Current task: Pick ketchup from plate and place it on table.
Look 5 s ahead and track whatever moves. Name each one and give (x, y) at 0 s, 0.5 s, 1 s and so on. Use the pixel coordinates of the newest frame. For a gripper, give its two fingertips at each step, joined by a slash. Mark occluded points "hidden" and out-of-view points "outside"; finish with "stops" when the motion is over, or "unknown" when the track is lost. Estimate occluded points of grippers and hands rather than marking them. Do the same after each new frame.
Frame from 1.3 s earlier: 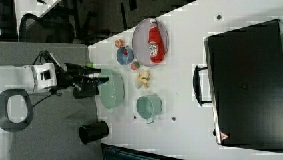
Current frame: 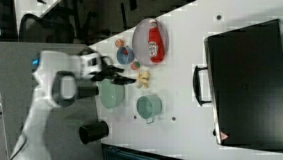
red ketchup bottle: (156, 43) (156, 43) (156, 43) (156, 43) (155, 43) (154, 42) (143, 42) (124, 45) (115, 57) (129, 74) (149, 85)
black robot gripper: (124, 70)/(136, 81) (135, 62)/(144, 69) (146, 53)/(153, 57) (153, 49)/(160, 52) (159, 46)/(165, 49) (157, 44)/(163, 46) (147, 45)/(152, 47) (128, 48)/(133, 50) (120, 61)/(125, 63) (134, 80)/(139, 82) (152, 90)/(157, 92)

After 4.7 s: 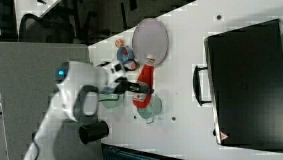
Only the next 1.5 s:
red ketchup bottle: (144, 84) (154, 85) (163, 87) (171, 88)
black robot gripper: (149, 89)/(154, 91) (154, 90)/(160, 92) (160, 90)/(166, 92) (165, 91)/(171, 93)

